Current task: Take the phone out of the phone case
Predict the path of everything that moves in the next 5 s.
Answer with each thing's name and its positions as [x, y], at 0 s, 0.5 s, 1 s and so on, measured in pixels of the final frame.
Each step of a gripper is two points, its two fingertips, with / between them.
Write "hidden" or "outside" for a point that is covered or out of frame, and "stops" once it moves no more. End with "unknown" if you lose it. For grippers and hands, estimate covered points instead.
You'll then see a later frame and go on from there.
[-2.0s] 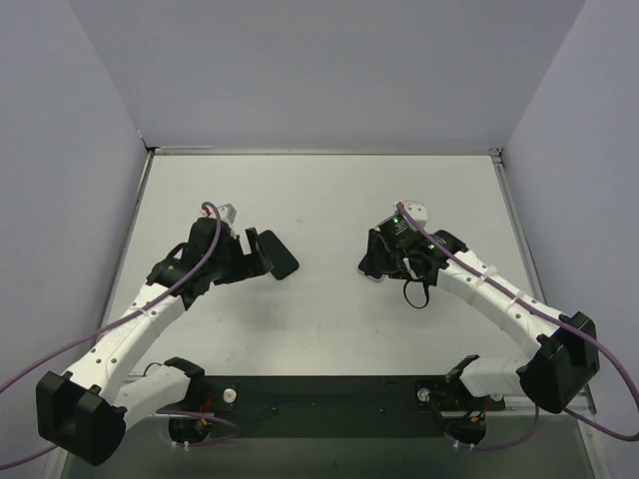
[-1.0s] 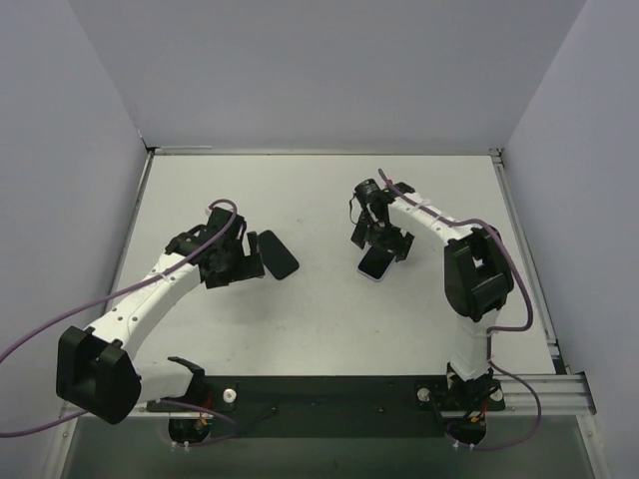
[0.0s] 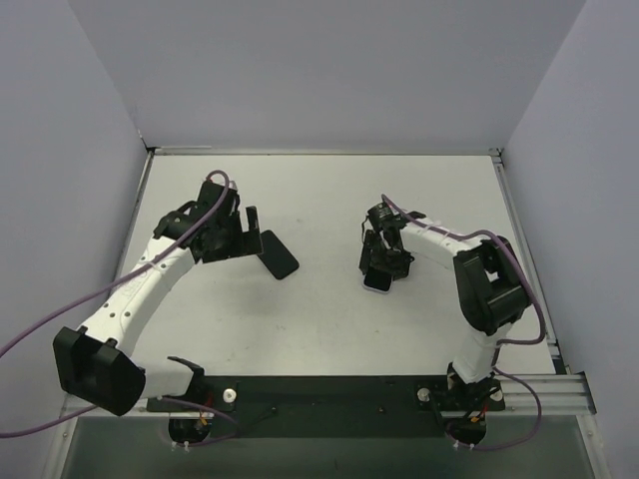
teal phone: [381, 267] [339, 280] [335, 281] [329, 273] [302, 227] [299, 224] [297, 218] [295, 214] [292, 206] [284, 187] [275, 170]
lavender phone case: [381, 267] [339, 280] [335, 281] [329, 273] [302, 227] [299, 224] [297, 218] [295, 214] [292, 206] [284, 187] [275, 170]
robot's left gripper: [226, 257]/[261, 251] [279, 278]/[304, 262] [314, 280]/[332, 265] [325, 279]/[328, 277] [295, 219]/[296, 217] [290, 215]/[291, 213] [291, 209]/[291, 207] [289, 207]/[288, 205] [286, 200]/[285, 198] [278, 182]/[277, 179] [268, 165]/[266, 163]
robot's right gripper: [367, 273]/[388, 277] [329, 291]/[350, 287] [324, 293]/[345, 288] [320, 294]/[346, 287] [335, 260]/[362, 253] [331, 239]/[343, 242] [322, 233]/[328, 237] [319, 224]/[319, 224] [316, 212]/[316, 214] [309, 189]/[308, 191] [302, 166]/[300, 169]

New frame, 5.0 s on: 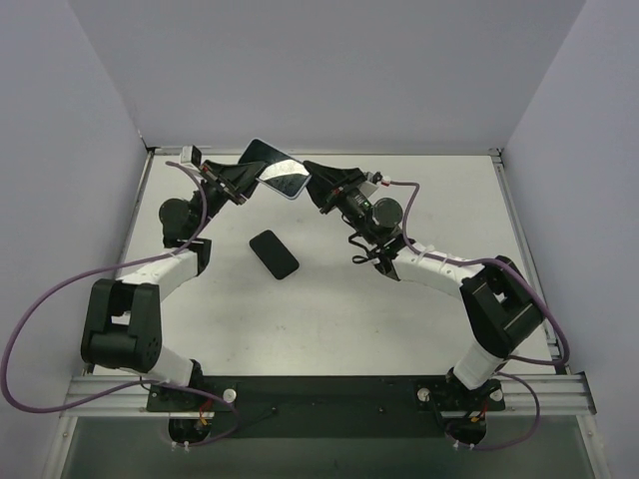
teal phone: [275, 169] [269, 157] [260, 146] [256, 137] [253, 134] [252, 133] [258, 140] [259, 151] [257, 167] [259, 178] [264, 185]
lavender phone case: [275, 169] [269, 157] [260, 146] [256, 137] [253, 134] [252, 133] [258, 140] [259, 151] [257, 167] [259, 178] [264, 185]
robot's left gripper: [267, 164]/[265, 162] [260, 151]/[257, 149] [251, 143]/[248, 141] [245, 130]/[242, 128] [240, 127]/[237, 125] [238, 123]/[235, 121] [244, 126]/[240, 125] [249, 138]/[245, 136] [252, 149]/[249, 147] [255, 164]/[252, 161] [253, 170]/[250, 167]
robot's right gripper: [302, 165]/[300, 168] [299, 153]/[296, 156] [293, 142]/[289, 145] [290, 129]/[285, 133] [288, 127]/[283, 131] [288, 128]/[282, 131] [294, 147]/[291, 149] [292, 166]/[293, 166] [271, 206]/[273, 206] [276, 206]/[277, 208] [277, 204]/[277, 205]

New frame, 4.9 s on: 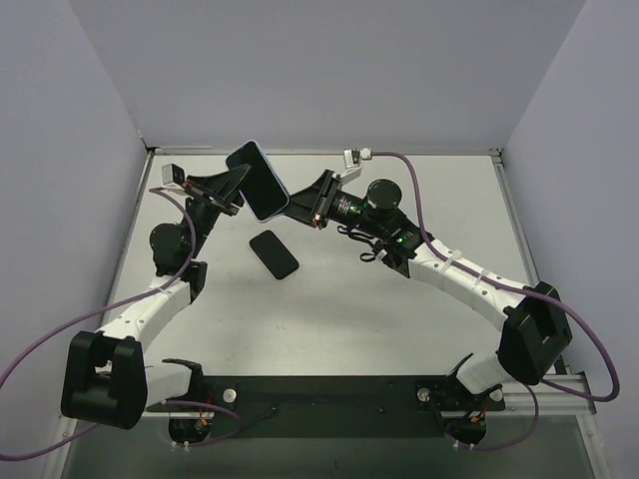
teal phone: [258, 181] [299, 211] [357, 239] [342, 267] [321, 268] [319, 268] [321, 269] hidden hidden hidden hidden
lavender phone case: [258, 181] [299, 211] [357, 239] [342, 267] [321, 268] [319, 268] [321, 269] hidden hidden hidden hidden
robot's left gripper: [252, 167]/[248, 165] [291, 214]/[279, 199] [302, 239]/[315, 224] [306, 280]/[324, 265] [308, 280]/[324, 266] [299, 279]/[316, 268] [298, 278]/[315, 266] [302, 265]/[321, 256] [295, 286]/[315, 276] [305, 245]/[326, 231] [303, 266]/[326, 252]
robot's right gripper: [276, 202]/[276, 203] [318, 229]/[319, 229] [376, 252]/[377, 252] [348, 279]/[349, 278] [329, 291]/[330, 290] [321, 292]/[323, 292] [339, 289]/[340, 289] [352, 288]/[353, 287] [337, 289]/[339, 289] stops

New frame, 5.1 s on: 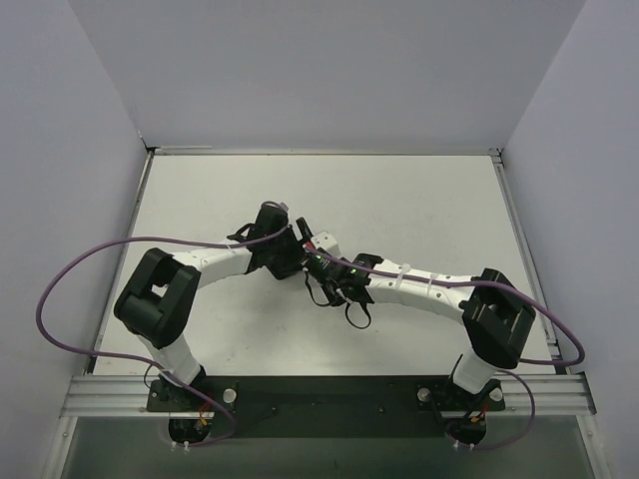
teal phone: hidden hidden hidden hidden hidden hidden hidden hidden hidden [333, 267] [321, 277]
lavender phone case: hidden hidden hidden hidden hidden hidden hidden hidden hidden [339, 259] [360, 265]
robot's left gripper: [303, 267]/[326, 254] [313, 274]/[329, 265] [315, 272]/[329, 264] [303, 253]/[326, 240] [295, 271]/[319, 257] [293, 297]/[315, 282] [304, 298]/[320, 288] [318, 292]/[328, 288] [333, 291]/[335, 290] [338, 279]/[340, 279] [313, 293]/[315, 292]
robot's right gripper: [336, 294]/[337, 293] [334, 293]/[335, 292] [330, 289]/[331, 288] [339, 274]/[340, 274] [351, 278]/[353, 278] [329, 296]/[330, 295] [327, 295]/[329, 294] [327, 295]/[328, 294] [338, 295]/[339, 295] [344, 284]/[346, 284] [376, 280]/[377, 280]

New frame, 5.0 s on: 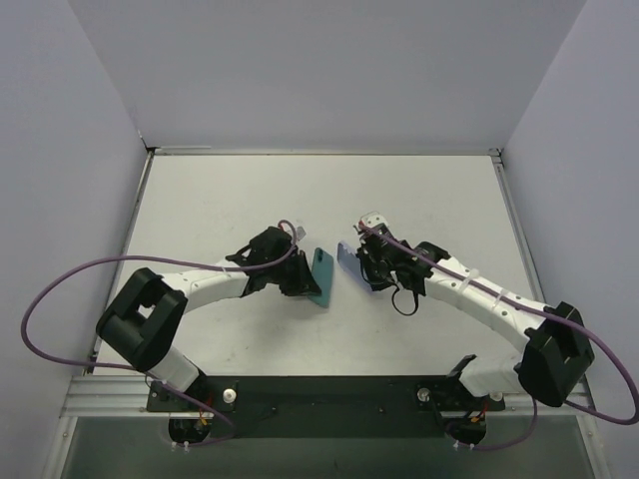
teal phone: [321, 277] [317, 274] [348, 268] [377, 270] [387, 272] [386, 273] [386, 273] hidden hidden [386, 273] [386, 273]
lavender phone case: [355, 266] [411, 248] [446, 251] stops
phone in black case: [275, 254] [275, 254] [275, 254] [275, 254] [275, 254] [275, 254] [275, 254] [275, 254] [275, 255] [293, 262] [295, 269]
robot's left gripper: [318, 291]/[321, 291] [309, 291]/[311, 290] [345, 281]/[347, 281] [382, 282]/[384, 282] [367, 281]/[391, 278] [264, 240]/[288, 226] [211, 265]/[234, 245] [217, 271]/[238, 250] [221, 274]/[241, 252] [243, 294]/[259, 270] [274, 290]/[286, 269]
robot's right gripper: [370, 279]/[371, 279] [412, 264]/[414, 265] [441, 251]/[455, 269] [458, 250]/[481, 273] [414, 249]/[445, 263] [317, 259]/[349, 252] [273, 271]/[302, 258] [268, 275]/[295, 260] [274, 271]/[293, 260] [286, 279]/[307, 273] [285, 286]/[307, 283]

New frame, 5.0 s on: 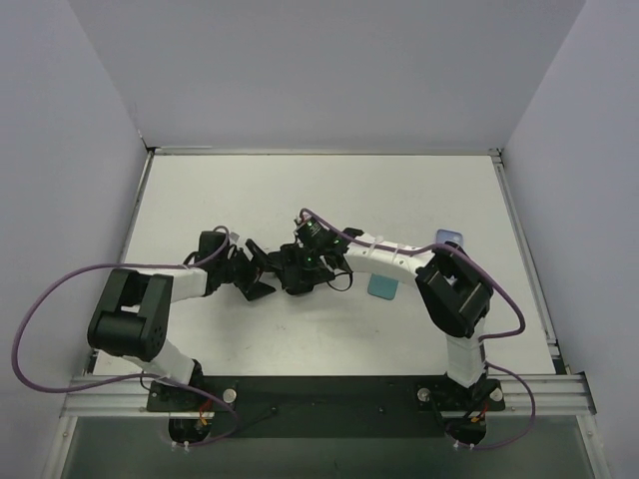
phone in black case: [295, 269] [296, 272] [290, 259] [288, 233] [287, 229] [284, 226] [282, 223] [274, 212] [264, 194] [254, 178] [246, 167]
robot's left gripper: [274, 289]/[286, 268] [289, 273]/[291, 269] [289, 254]/[290, 251] [290, 220]/[290, 218] [289, 217]/[288, 215] [286, 214]/[285, 211] [286, 215]/[285, 212] [276, 200]/[275, 197] [265, 181]/[263, 178] [251, 165]/[248, 162] [243, 153]/[240, 151]
robot's right gripper: [285, 286]/[307, 283] [285, 290]/[307, 287] [295, 264]/[322, 262] [313, 251]/[327, 257] [308, 241]/[310, 243] [305, 237]/[305, 238] [304, 239]/[305, 240] [298, 220]/[297, 221] [292, 200]/[290, 202] [282, 177]/[280, 180] [277, 164]/[274, 167]

